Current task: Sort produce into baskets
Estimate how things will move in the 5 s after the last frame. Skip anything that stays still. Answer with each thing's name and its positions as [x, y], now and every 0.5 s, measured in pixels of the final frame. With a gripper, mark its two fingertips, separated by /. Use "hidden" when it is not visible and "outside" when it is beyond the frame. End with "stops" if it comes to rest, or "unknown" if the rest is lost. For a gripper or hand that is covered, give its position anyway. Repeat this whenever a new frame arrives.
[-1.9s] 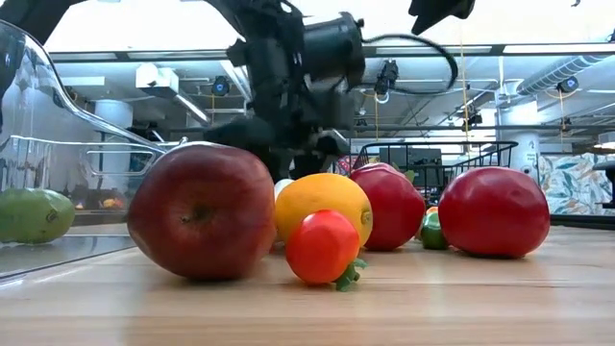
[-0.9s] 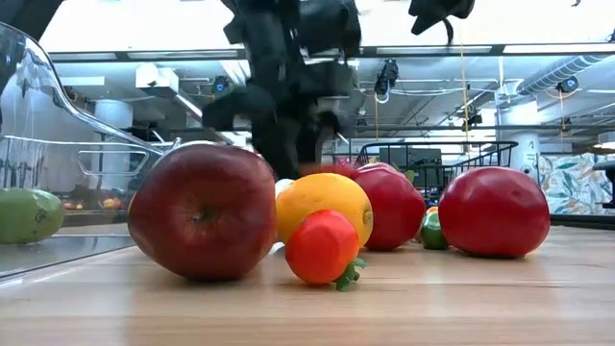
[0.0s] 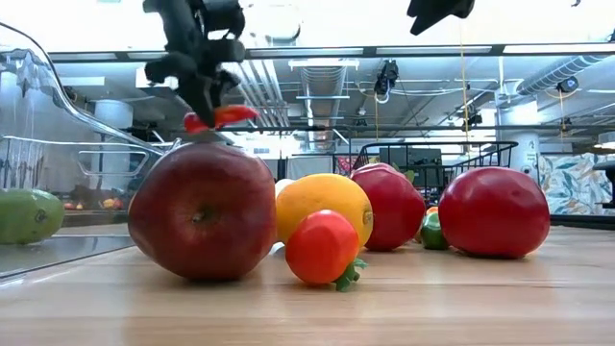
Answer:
red chili pepper: [221, 117] [225, 143] [245, 94] [269, 34] [283, 21] [296, 21] [296, 23] [338, 90] [380, 158] [413, 211] [413, 211]
robot's left gripper: [219, 126]/[213, 126] [221, 155]/[217, 154] [246, 112]/[241, 108] [281, 25]/[278, 21] [297, 18]/[295, 12] [310, 21]/[309, 14] [306, 27]/[306, 17] [281, 63]/[283, 47] [273, 48]/[274, 27] [257, 35]/[256, 13] [232, 33]/[224, 12]
robot's right gripper: [411, 17]/[414, 32] [410, 18]/[412, 32] [362, 33]/[367, 40] outside outside outside outside [336, 50]/[341, 52] [405, 127]/[412, 125] [395, 120]/[409, 118] [373, 70]/[381, 78]

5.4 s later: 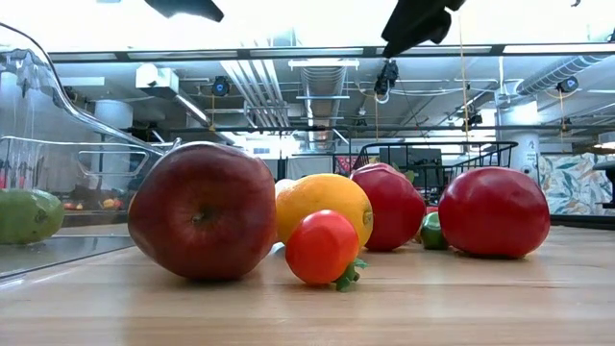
large red tomato: [382, 207] [382, 207] [382, 207] [382, 207] [381, 207] [380, 200] [360, 151] [262, 48] [170, 4] [127, 35] [87, 103]
robot's left gripper: [219, 18]/outside [221, 17]/outside [221, 18]/outside [222, 17]/outside [223, 17]/outside [223, 16]/outside [222, 13]/outside outside outside outside outside
robot's right gripper: [385, 39]/[386, 54] [392, 53]/[376, 71] [400, 145]/[373, 147] [401, 193]/[371, 184] [392, 200]/[366, 192] [389, 198]/[367, 192] [381, 133]/[363, 140] [262, 11]/[264, 40] outside/[193, 2] [125, 16]/[156, 43] [86, 84]/[125, 101]

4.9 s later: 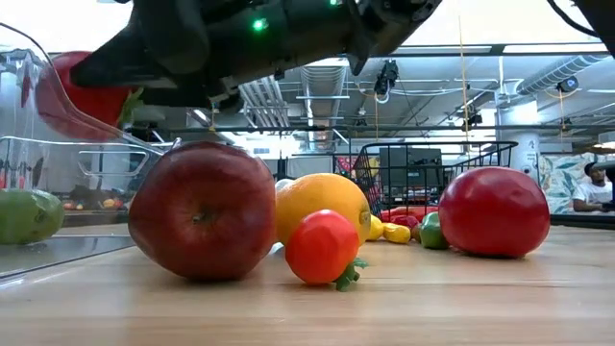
large red tomato: [85, 97] [96, 125] [0, 204] [20, 204] [39, 205] [51, 204] [50, 201] [52, 200] [55, 200] [59, 204] [60, 203]
small red strawberry: [406, 226] [406, 226] [406, 226] [406, 226] [406, 226] [407, 226] [408, 226] hidden hidden [366, 138] [272, 36]
green mango: [23, 216] [23, 216] [8, 216] hidden hidden hidden hidden hidden hidden hidden hidden
robot's left gripper: outside outside outside [168, 5]/outside [163, 7]/outside [168, 8]/outside [170, 9]/outside [172, 9]/outside [175, 11]/outside [183, 6]/outside outside
robot's right gripper: [84, 76]/[123, 94] [95, 105]/[134, 119] [100, 89]/[140, 107] [242, 85]/[252, 104] [385, 120]/[397, 133] [390, 186]/[415, 190] [395, 215]/[422, 215] [398, 232]/[424, 233] [408, 230]/[416, 230] [357, 126]/[361, 130] [263, 46]/[265, 51]

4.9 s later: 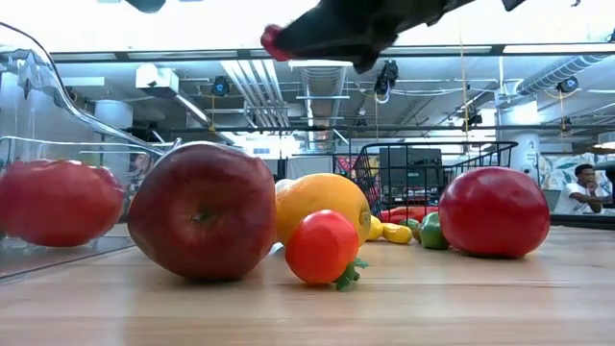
small red strawberry: [277, 42] [251, 12] hidden hidden hidden hidden hidden [219, 50] hidden hidden hidden
robot's left gripper: outside outside outside outside outside outside outside [234, 4]/[235, 1] [218, 100]/[219, 100] [213, 156]/[214, 156] [226, 161]/[227, 161]
robot's right gripper: [273, 48]/[275, 53] [247, 17]/[250, 23] outside outside outside outside outside [277, 10]/[291, 24] [280, 14]/[295, 29] [283, 22]/[298, 36] [283, 30]/[300, 45]

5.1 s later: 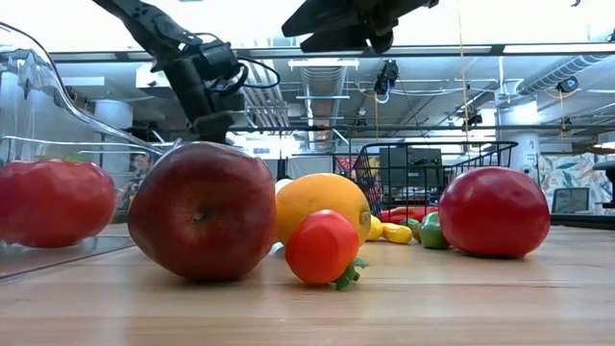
robot's left gripper: [226, 163]/[227, 163] [225, 163]/[228, 165] [213, 141]/[216, 140] [218, 62]/[218, 56] outside outside outside outside stops
robot's right gripper: [284, 34]/[301, 48] [285, 40]/[304, 56] [294, 66]/[316, 84] [304, 45]/[326, 69] [315, 49]/[337, 75] [318, 95]/[345, 116] [332, 128]/[362, 143] [329, 178]/[361, 184] [334, 204]/[365, 204] [339, 231]/[367, 226] [345, 229]/[359, 227]

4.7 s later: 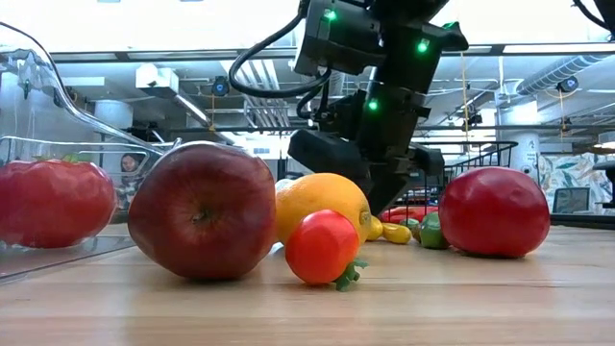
yellow corn cob: [357, 228] [350, 222] [337, 150] [335, 97] [372, 118] [409, 150] [427, 185] [442, 204] stops
robot's right gripper: [342, 230]/[363, 227] [338, 221]/[352, 219] [302, 159]/[315, 160] [349, 89]/[358, 87] [386, 94]/[393, 91] [411, 150]/[419, 149] [426, 183]/[436, 182] [420, 184]/[436, 183] [388, 123]/[403, 128] [401, 55]/[406, 74] [429, 73]/[420, 90]

